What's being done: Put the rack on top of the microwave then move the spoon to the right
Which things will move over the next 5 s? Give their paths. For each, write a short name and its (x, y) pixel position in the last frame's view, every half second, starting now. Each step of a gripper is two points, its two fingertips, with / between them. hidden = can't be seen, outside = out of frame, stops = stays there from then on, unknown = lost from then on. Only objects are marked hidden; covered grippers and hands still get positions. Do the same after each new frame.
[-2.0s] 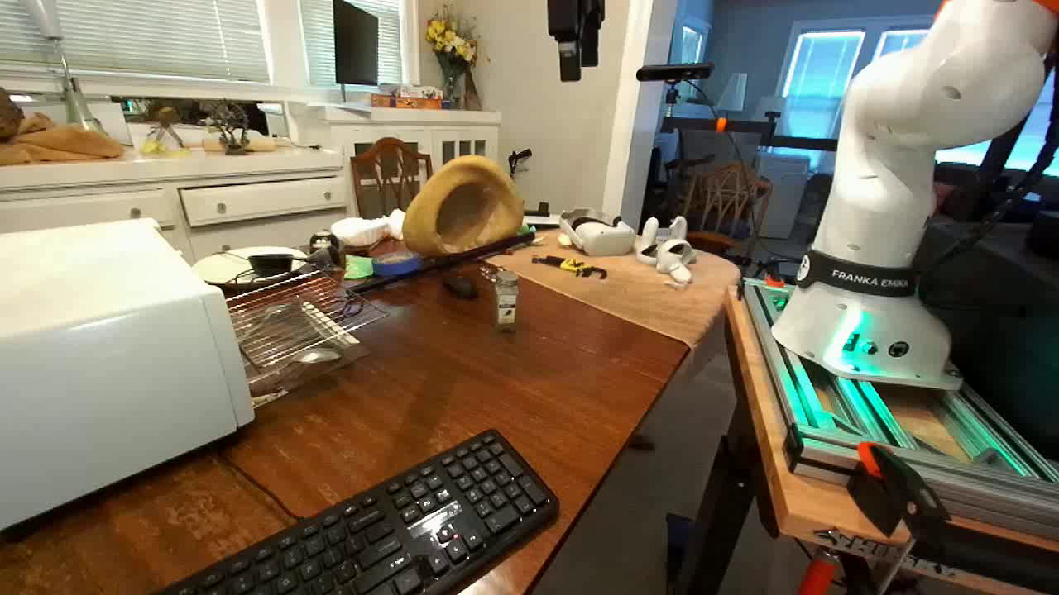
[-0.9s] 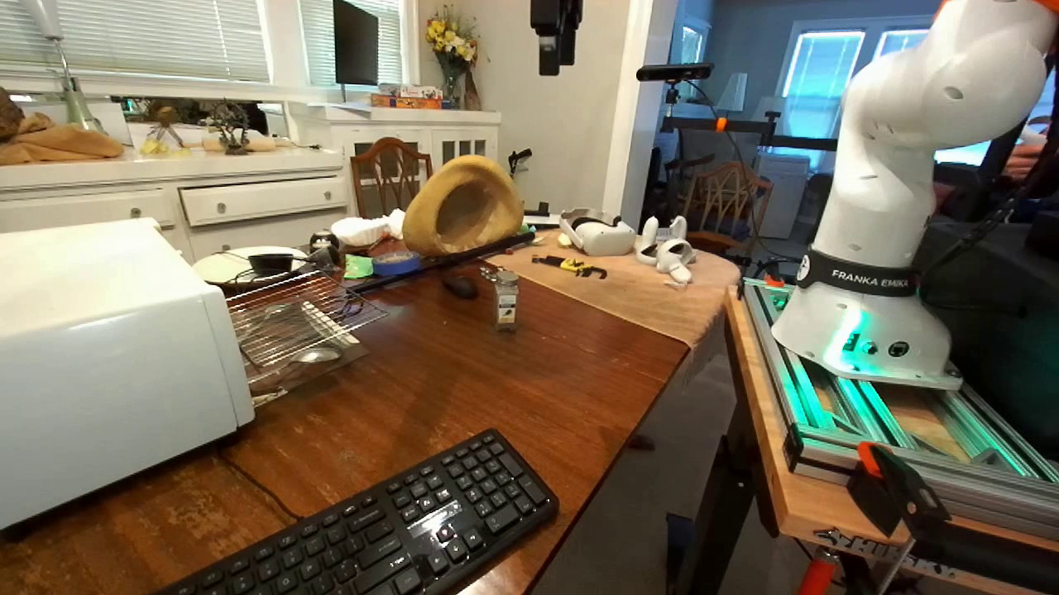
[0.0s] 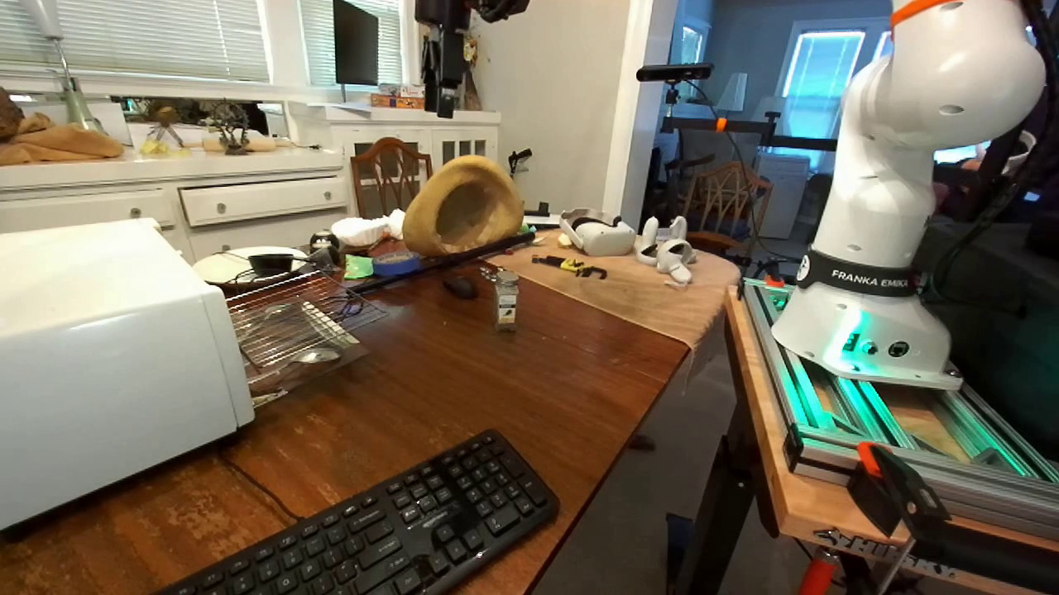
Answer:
gripper: (432, 112)/(446, 118) (425, 112)/(439, 119) (402, 140)/(432, 152) (375, 204)/(405, 219) (348, 241)/(366, 265) (349, 258)/(360, 284) (344, 267)/(355, 293) (345, 278)/(357, 304) (336, 278)/(352, 303) stops

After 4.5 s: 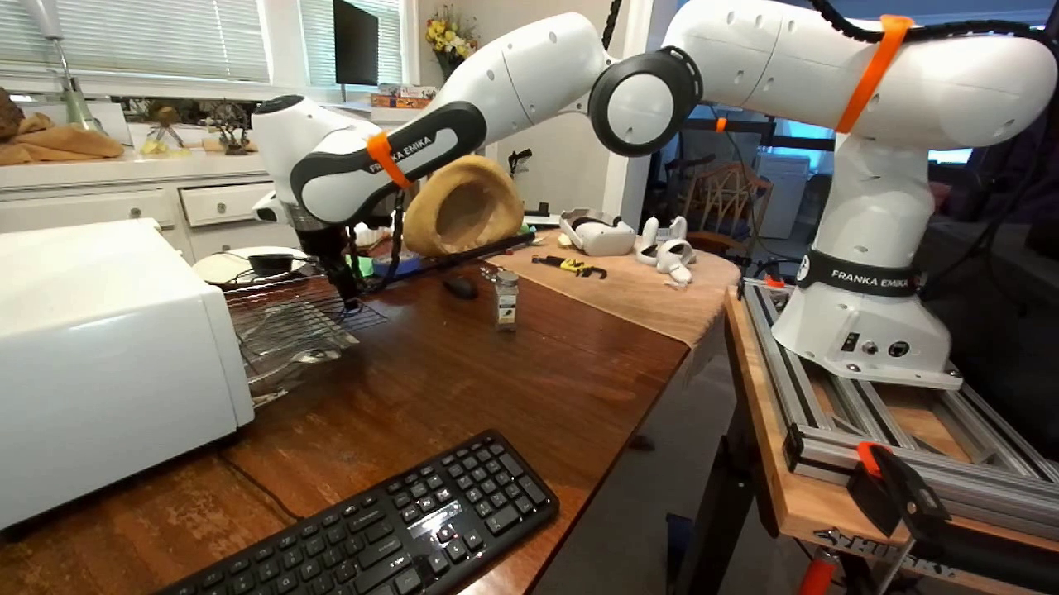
metal wire rack: (293, 324) (291, 323) (290, 322) (290, 323) (290, 323) (289, 324) (288, 322) (285, 314) (279, 300) (273, 269) (269, 209)
gripper: (336, 281)/(353, 306) (334, 280)/(351, 305) (327, 275)/(344, 301) (327, 277)/(343, 303) (334, 279)/(349, 304) (338, 283)/(353, 308) (342, 289)/(355, 311) (347, 295)/(356, 310) (350, 298)/(357, 311) (333, 253)/(339, 266) (337, 191)/(344, 203)

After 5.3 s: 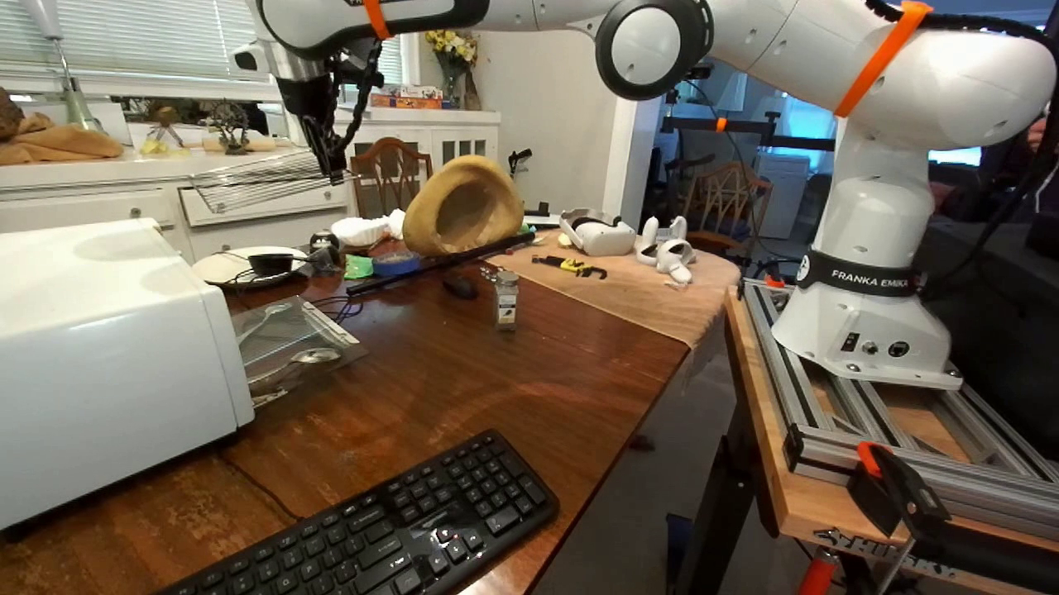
metal wire rack: (268, 180) (212, 158) (156, 200) (118, 235) (115, 246) (114, 258) stops
gripper: (329, 172)/(338, 182) (281, 158)/(294, 167) (238, 197)/(247, 210) (230, 225)/(240, 241) (227, 228)/(236, 244) (225, 240)/(236, 257) (225, 245)/(235, 262) (222, 246)/(231, 264) (216, 234)/(231, 266) (219, 243)/(224, 255) (206, 221)/(210, 231)

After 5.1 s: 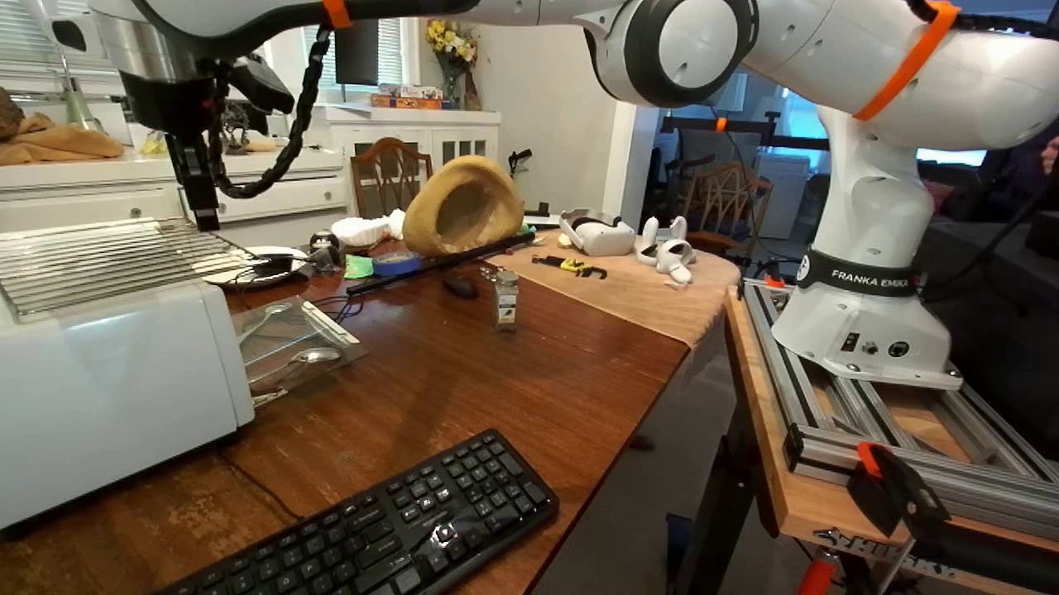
metal spoon: (293, 365) (293, 365) (293, 365) (293, 365) (293, 365) (293, 365) (293, 365) (293, 365) (297, 350) (302, 328) (308, 305)
gripper: (205, 210)/(210, 226) (260, 149)/(265, 166) (318, 159)/(333, 163) (341, 238)/(363, 233) (336, 240)/(358, 235) (314, 295)/(340, 294) (283, 331)/(309, 337) (277, 357)/(298, 365) (278, 363)/(289, 368) (283, 366)/(284, 367) (304, 320)/(305, 321)

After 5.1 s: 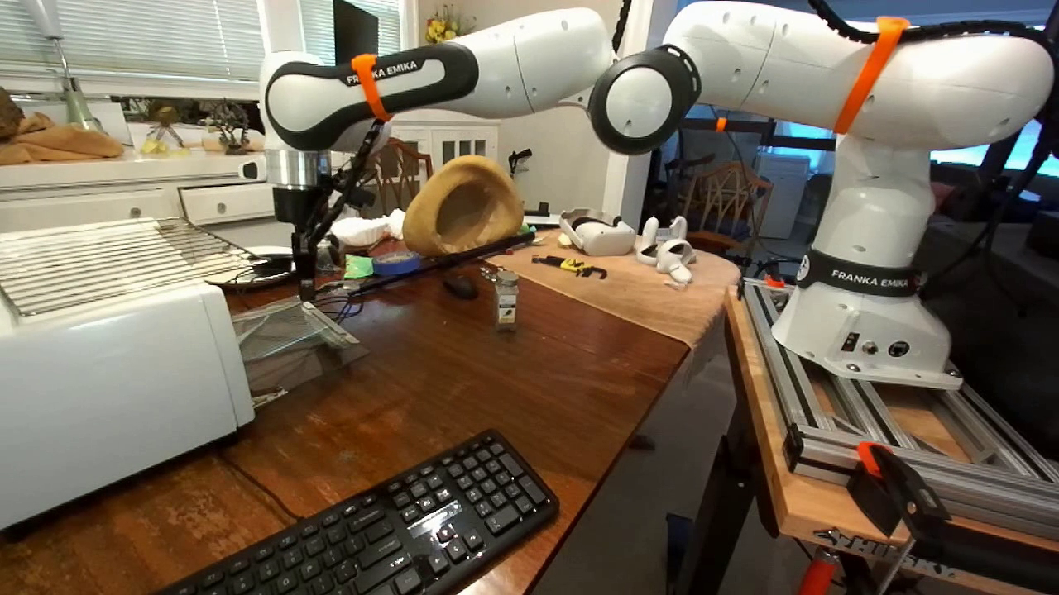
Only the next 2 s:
metal spoon: (309, 299) (336, 266) (370, 268) (385, 293) (382, 294)
gripper: (310, 298)/(310, 299) (343, 260)/(341, 261) (380, 269)/(377, 269) (389, 294)/(386, 294) (392, 293)/(383, 293)

